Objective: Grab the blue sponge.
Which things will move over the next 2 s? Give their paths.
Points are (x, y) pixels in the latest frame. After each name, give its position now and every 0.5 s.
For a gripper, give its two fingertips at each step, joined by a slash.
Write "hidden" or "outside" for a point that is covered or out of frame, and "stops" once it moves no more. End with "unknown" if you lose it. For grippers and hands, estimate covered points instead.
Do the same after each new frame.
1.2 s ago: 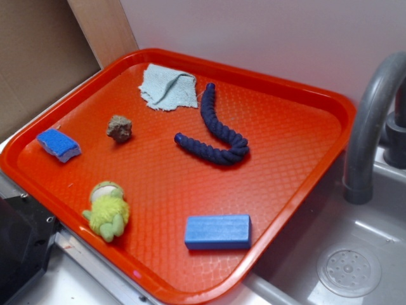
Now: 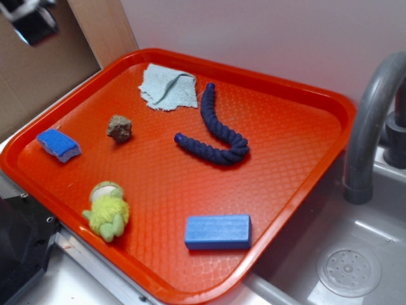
blue sponge: (59, 145) (59, 145) (59, 145) (63, 143) (73, 135)
robot's right gripper: outside/(43, 35) (39, 99)/(80, 70) (50, 124)/(91, 102) (43, 147)/(84, 127) (64, 144)/(93, 132)

